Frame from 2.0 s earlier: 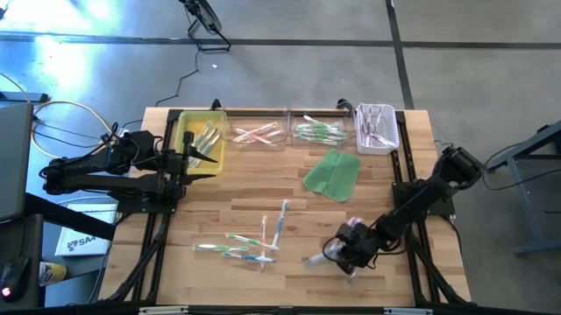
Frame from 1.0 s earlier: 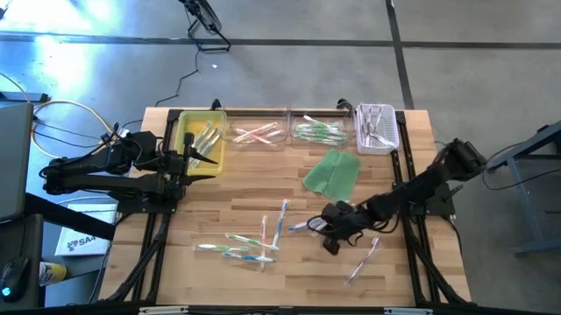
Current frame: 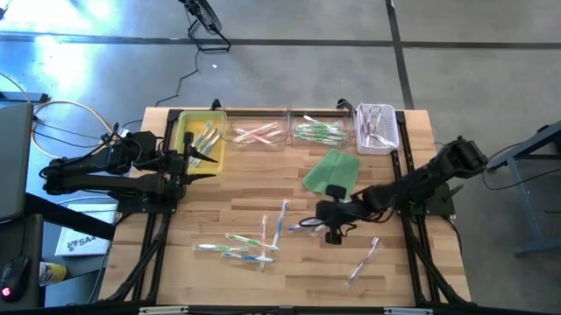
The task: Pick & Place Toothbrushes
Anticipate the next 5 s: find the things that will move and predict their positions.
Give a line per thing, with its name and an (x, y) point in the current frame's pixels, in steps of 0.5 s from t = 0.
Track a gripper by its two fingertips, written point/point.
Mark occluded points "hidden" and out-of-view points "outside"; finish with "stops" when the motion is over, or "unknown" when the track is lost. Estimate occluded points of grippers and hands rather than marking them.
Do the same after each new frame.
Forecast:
robot's right gripper: (317, 219)/(317, 219) (327, 219)/(327, 217) (328, 218)/(328, 209) (326, 219)/(326, 210) (326, 220)/(326, 211) (326, 220)/(326, 211) (326, 221)/(326, 212) (324, 220)/(324, 211) (326, 220)/(326, 214) stops

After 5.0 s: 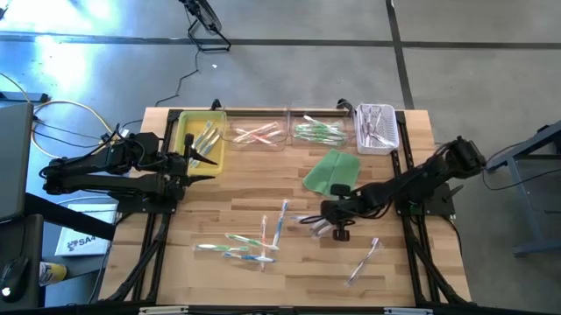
blue wrapped toothbrush: (316, 219) (309, 201) (298, 184) (297, 179) (299, 176) (300, 176) (299, 176) (297, 179) (290, 179) (242, 151) (212, 142)
robot's left gripper: (219, 165)/(217, 177) (220, 163)/(218, 175) (240, 161)/(239, 172) (277, 166)/(274, 178) (289, 167)/(287, 180) (293, 172)/(290, 185) (293, 173)/(291, 183) (292, 178)/(291, 181) (287, 177)/(287, 178) (249, 146)/(249, 148) (216, 134)/(217, 135)
robot's right gripper: (327, 217)/(327, 217) (321, 203)/(321, 203) (306, 186)/(306, 185) (305, 181)/(305, 181) (305, 178)/(305, 178) (306, 177)/(306, 177) (306, 176)/(306, 176) (305, 179)/(305, 179) (311, 190)/(314, 177) (328, 203)/(329, 194) (328, 201)/(328, 199)

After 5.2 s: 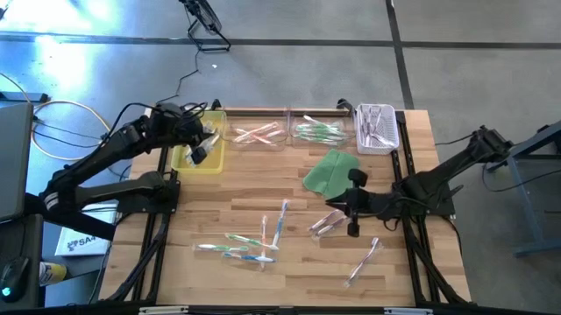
robot's left gripper: (211, 132)/(212, 133) (210, 144)/(210, 145) (208, 143)/(209, 145) (197, 129)/(204, 138) (197, 129)/(204, 139) (199, 128)/(206, 138) (199, 128)/(206, 138) (199, 128)/(206, 138) (207, 127)/(213, 138) (217, 134)/(222, 146) (234, 150)/(236, 163)

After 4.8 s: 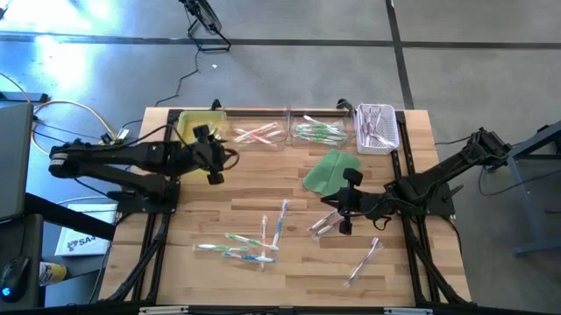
robot's left gripper: (227, 141)/(230, 154) (243, 175)/(242, 188) (238, 189)/(237, 202) (223, 185)/(224, 199) (223, 186)/(224, 199) (225, 190)/(225, 202) (224, 196)/(223, 209) (224, 196)/(223, 210) (224, 195)/(222, 209) (223, 186)/(223, 201) (223, 183)/(224, 199)
robot's right gripper: (322, 200)/(322, 200) (322, 200)/(322, 200) (322, 200)/(322, 199) (318, 204)/(318, 204) (312, 208)/(312, 208) (320, 225)/(320, 224) (339, 222)/(339, 222) (338, 222)/(338, 222) (338, 223)/(338, 223) (338, 223)/(338, 223) (336, 218)/(336, 218)

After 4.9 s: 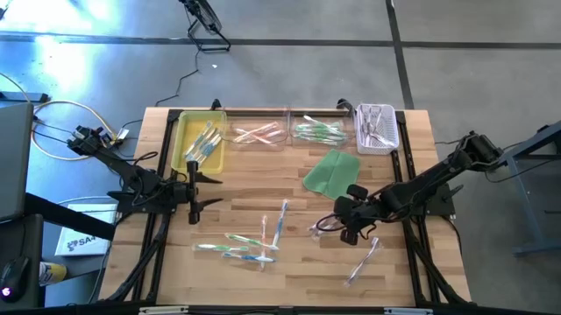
gray wrapped toothbrush: (337, 222) (337, 222) (337, 222) (337, 222) (337, 222) (337, 222) (337, 222) (337, 222) (334, 223) (323, 230) (322, 231)
robot's right gripper: (336, 218)/(336, 218) (335, 215)/(335, 215) (336, 215)/(336, 215) (337, 223)/(338, 221) (334, 228)/(336, 218) (349, 219)/(351, 210) (356, 217)/(357, 208) (356, 219)/(356, 210) (354, 220)/(354, 211) (346, 228)/(346, 220) (347, 229)/(347, 220)

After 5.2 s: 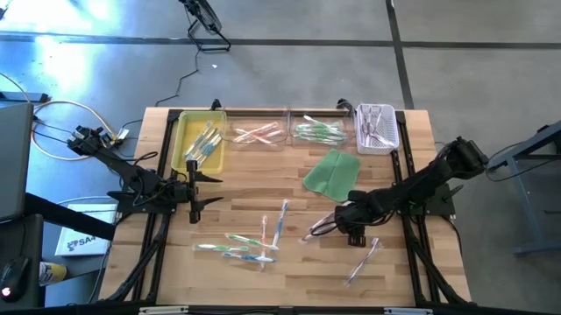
gray wrapped toothbrush: (323, 230) (323, 230) (324, 230) (327, 230) (333, 223) (347, 193) (358, 155) (368, 117) (366, 112) (364, 112) (361, 117)
robot's right gripper: (348, 228)/(349, 220) (343, 225)/(343, 216) (344, 227)/(344, 217) (344, 226)/(344, 222) (344, 230)/(344, 230) (340, 191)/(340, 190) (357, 147)/(358, 147) (366, 135)/(367, 135) (365, 127)/(365, 127) (367, 127)/(368, 128) (365, 129)/(370, 130)

